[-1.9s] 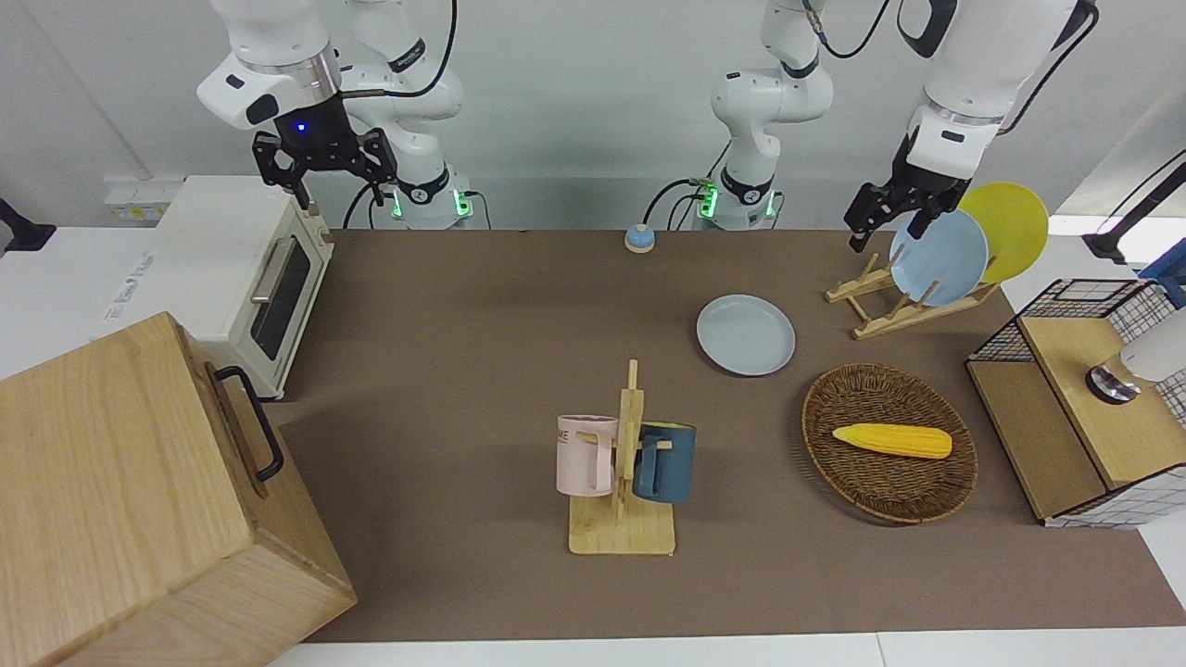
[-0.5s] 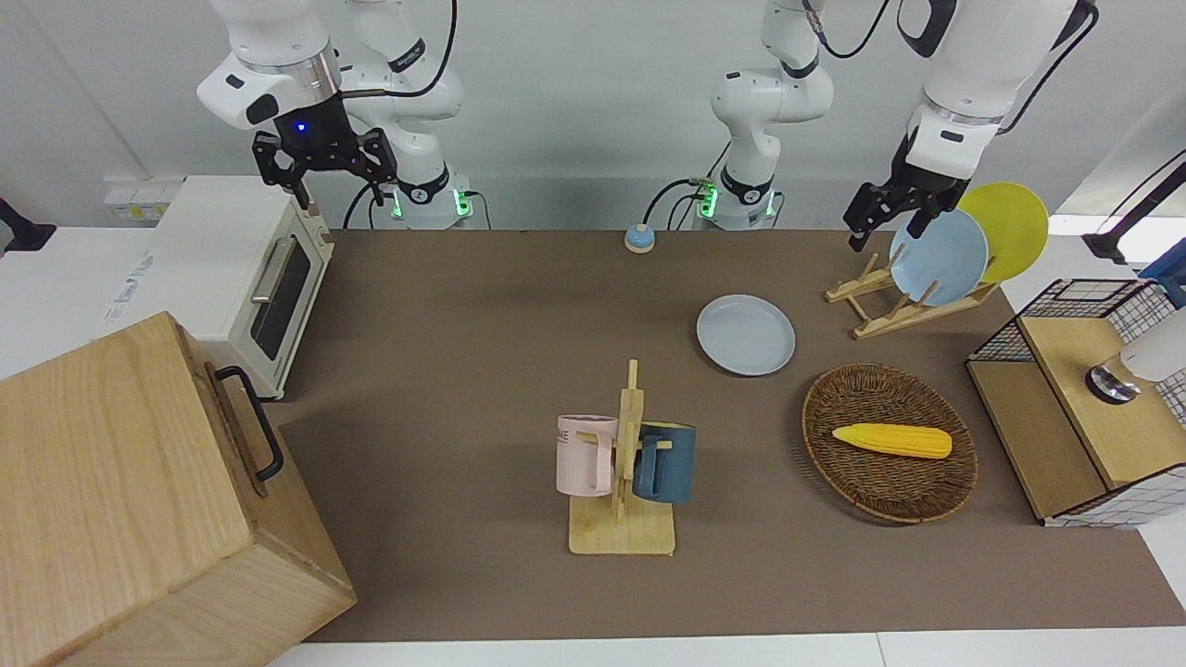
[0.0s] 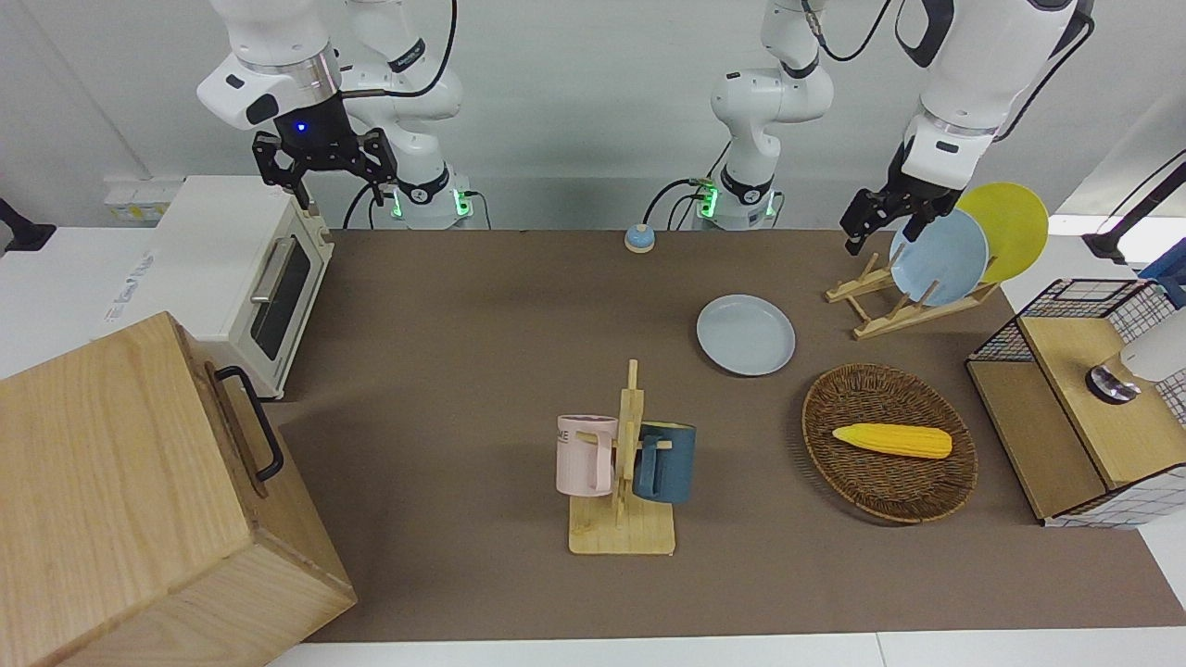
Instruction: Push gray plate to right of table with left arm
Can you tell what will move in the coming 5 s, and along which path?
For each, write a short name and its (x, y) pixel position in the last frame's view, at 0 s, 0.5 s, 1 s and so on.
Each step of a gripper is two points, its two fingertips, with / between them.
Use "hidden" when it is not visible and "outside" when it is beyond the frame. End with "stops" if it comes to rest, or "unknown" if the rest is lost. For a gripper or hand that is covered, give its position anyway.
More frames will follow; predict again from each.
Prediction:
gray plate: (745, 335) (745, 335) (745, 335) (745, 335) (745, 335) (745, 335) (748, 334) (750, 333) (736, 332) (689, 329) (652, 327)
robot's left gripper: (852, 251)/(905, 238) (833, 276)/(882, 262) (821, 298)/(867, 287) (800, 314)/(845, 307) (790, 323)/(831, 316) (778, 323)/(818, 317) (776, 326)/(804, 321) (788, 324)/(790, 324) (779, 324)/(780, 324) (731, 321)/(732, 321) (689, 317)/(691, 316)

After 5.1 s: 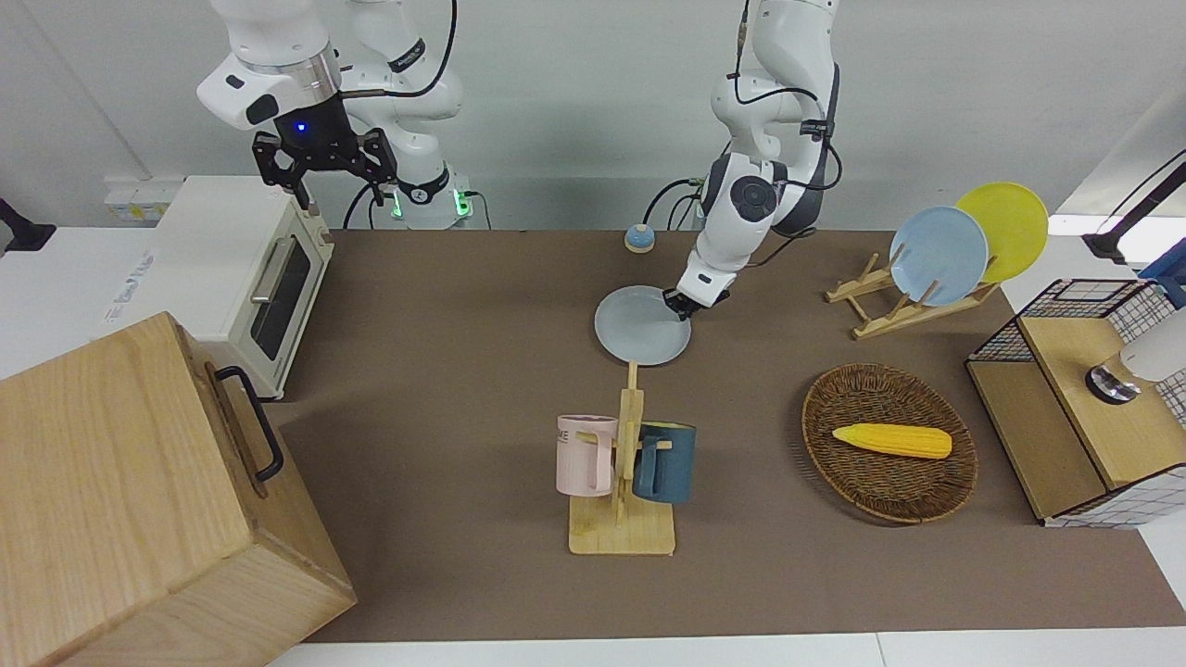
gray plate: (643, 326) (613, 324) (589, 323) (564, 319) (545, 318) (535, 321) (525, 323) stops
robot's left gripper: (682, 317)/(683, 317) (656, 317)/(658, 317) (629, 314)/(630, 314) (607, 311)/(609, 311) (578, 310)/(579, 310) (567, 313)/(568, 313) (561, 314)/(567, 313) (548, 311)/(585, 305) (575, 317)/(615, 310) (638, 318)/(681, 312) (707, 317)/(751, 309)

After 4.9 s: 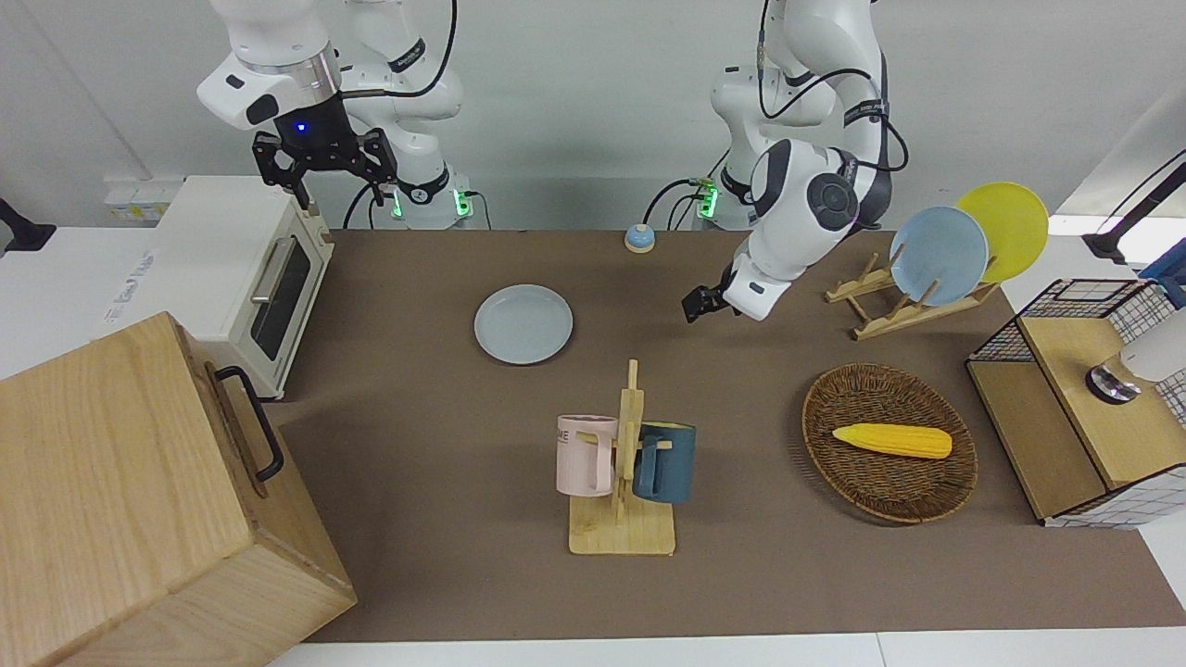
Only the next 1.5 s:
robot's left gripper: (692, 318)/(736, 311) (745, 305)/(790, 295) (805, 277)/(853, 263) (830, 264)/(878, 251)

